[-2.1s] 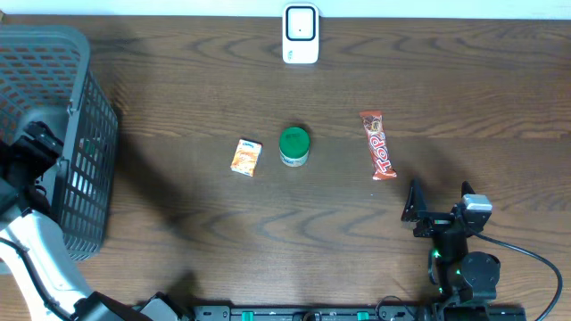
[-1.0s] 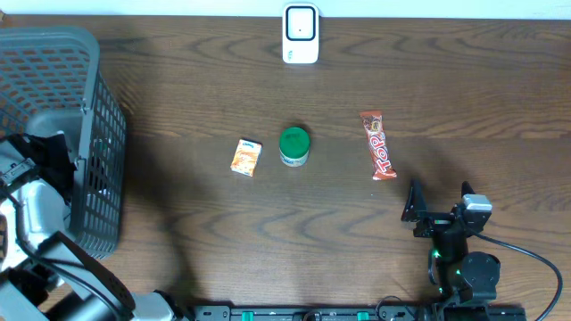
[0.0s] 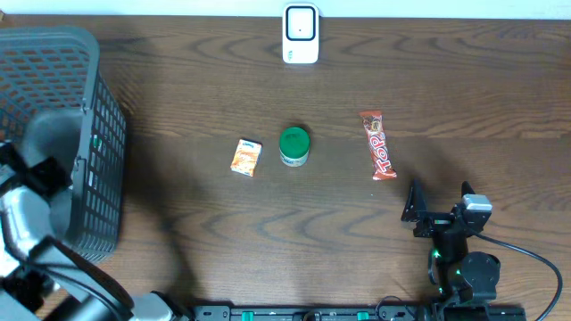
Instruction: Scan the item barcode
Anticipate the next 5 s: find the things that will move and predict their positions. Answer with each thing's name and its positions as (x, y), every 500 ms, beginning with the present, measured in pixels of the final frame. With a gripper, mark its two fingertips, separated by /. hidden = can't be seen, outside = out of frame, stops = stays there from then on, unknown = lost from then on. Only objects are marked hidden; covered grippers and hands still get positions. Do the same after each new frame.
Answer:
white and green box: (94, 162) (94, 162) (91, 162) (87, 164) (83, 166) (82, 166) (77, 162) (39, 138) (58, 121) (140, 133) (235, 151)
robot's left gripper: (13, 201)/(54, 175) (36, 175)/(78, 158) (68, 158)/(111, 152) (72, 164)/(114, 159) (68, 172)/(105, 160) (76, 169)/(96, 163) (72, 167)/(91, 160) (29, 144)/(52, 132) (47, 126)/(71, 116) (137, 128)/(154, 132) (232, 146)/(245, 158)

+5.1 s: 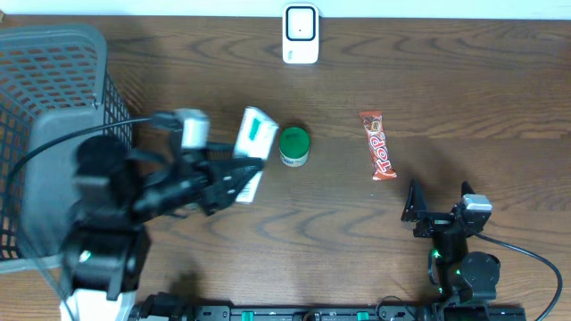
white and green box: (253, 154) (323, 170) (347, 185) (344, 191) stops
robot's left gripper: (249, 148)/(263, 160) (326, 164)/(343, 174) (340, 179)/(356, 189) (332, 177)/(358, 194) (306, 165)/(342, 201) (181, 160)/(236, 165) (168, 141)/(224, 133) (209, 134)/(262, 145) (208, 142)/(259, 156) (208, 142)/(259, 156) (215, 146)/(265, 162)
robot's right gripper: (414, 180)/(460, 182) (414, 180)/(460, 182) (414, 180)/(460, 182) (414, 180)/(460, 182) (414, 180)/(460, 182) (414, 180)/(460, 182) (414, 180)/(460, 182) (414, 180)/(460, 182) (389, 189)/(420, 183) (362, 210)/(377, 224) (354, 209)/(373, 219)

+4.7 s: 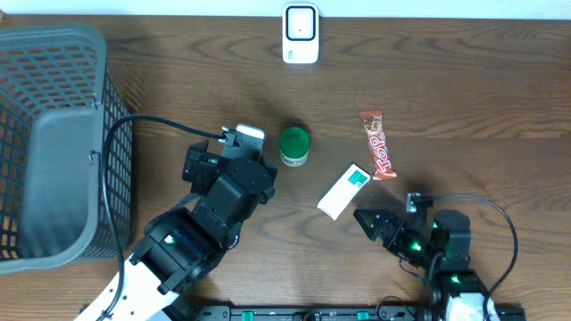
white and green box: (344, 191) (344, 191) (343, 191) (343, 192) (343, 192) (342, 192) (341, 192) (341, 192) (342, 193) (354, 196) (369, 195)
robot's left gripper: (208, 142)/(260, 156) (231, 152)/(279, 170) (267, 161)/(312, 171) (292, 178)/(295, 179) (309, 184)/(310, 184) (318, 187)/(320, 187) (322, 188)/(324, 188) (325, 189)/(326, 189) (324, 191)/(325, 191) (323, 192)/(324, 192) (328, 206)/(329, 206)
robot's right gripper: (355, 213)/(373, 225) (355, 201)/(373, 213) (350, 174)/(366, 187) (347, 172)/(362, 186) (347, 174)/(361, 188) (344, 185)/(356, 199) (346, 195)/(352, 204) (349, 200)/(350, 202) (351, 201)/(351, 201) (369, 213)/(369, 213) (389, 217)/(389, 217)

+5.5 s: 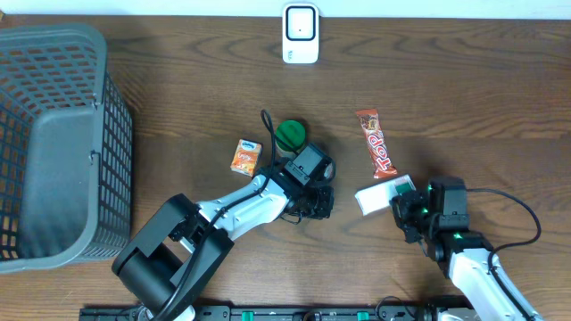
white and green box: (385, 194) (384, 194) (383, 193) (382, 192) (382, 192) (382, 192) (382, 192) (382, 192) (381, 191) (379, 191) (357, 193)
robot's left gripper: (327, 209)/(328, 209) (326, 209)/(328, 209) (325, 209)/(329, 210) (329, 199)/(348, 201) (341, 198)/(342, 198) (336, 207)/(337, 207) (334, 213)/(335, 213) (334, 213)/(335, 213) (333, 187)/(334, 187) (315, 185)/(319, 186) (307, 191)/(311, 192)
robot's right gripper: (392, 204)/(392, 204) (373, 187)/(377, 201) (368, 179)/(383, 202) (403, 180)/(433, 209) (412, 198)/(414, 200) (408, 204)/(408, 204) (384, 209)/(384, 209) (422, 205)/(422, 205) (429, 191)/(429, 191) (417, 191)/(417, 191) (388, 190)/(388, 190)

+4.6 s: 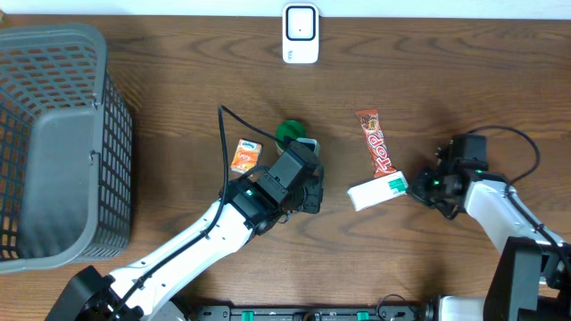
white and green box: (378, 191) (352, 193) (336, 193) (336, 193) (336, 193) (336, 193) (336, 193) (336, 193) (336, 193) (336, 189) (334, 183)
robot's left gripper: (313, 186)/(317, 186) (307, 191)/(311, 192) (267, 186)/(295, 191) (247, 184)/(280, 191) (246, 185)/(279, 192) (244, 186)/(277, 192) (238, 189)/(271, 196) (207, 187)/(243, 192) (202, 193)/(237, 197) (200, 194)/(236, 199) (197, 195)/(233, 199)
robot's right gripper: (411, 190)/(411, 190) (382, 191)/(382, 191) (361, 196)/(397, 207) (359, 171)/(393, 157) (350, 194)/(376, 173) (345, 190)/(364, 158) (341, 201)/(357, 167) (344, 208)/(360, 175) (343, 208)/(359, 175) (347, 203)/(361, 180) (336, 209)/(360, 180)

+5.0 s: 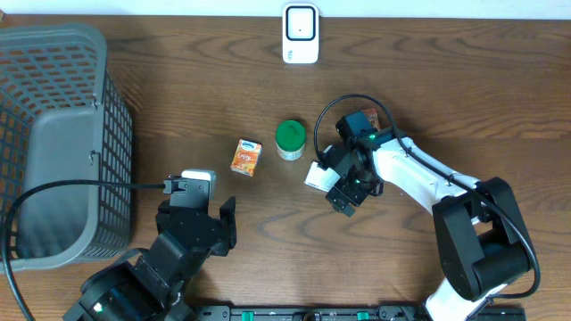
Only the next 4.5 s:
white and green box: (334, 183) (334, 182) (335, 181) (326, 196) (318, 210) (313, 197) (309, 176) (305, 155) (335, 88) (344, 42)
robot's right gripper: (336, 209)/(360, 180) (333, 202)/(356, 175) (337, 195)/(354, 176) (334, 194)/(342, 186) (320, 222)/(327, 218) (314, 216)/(319, 213) (316, 209)/(318, 205) (309, 172)/(313, 164) (333, 104)/(344, 96) (352, 53)/(364, 46)

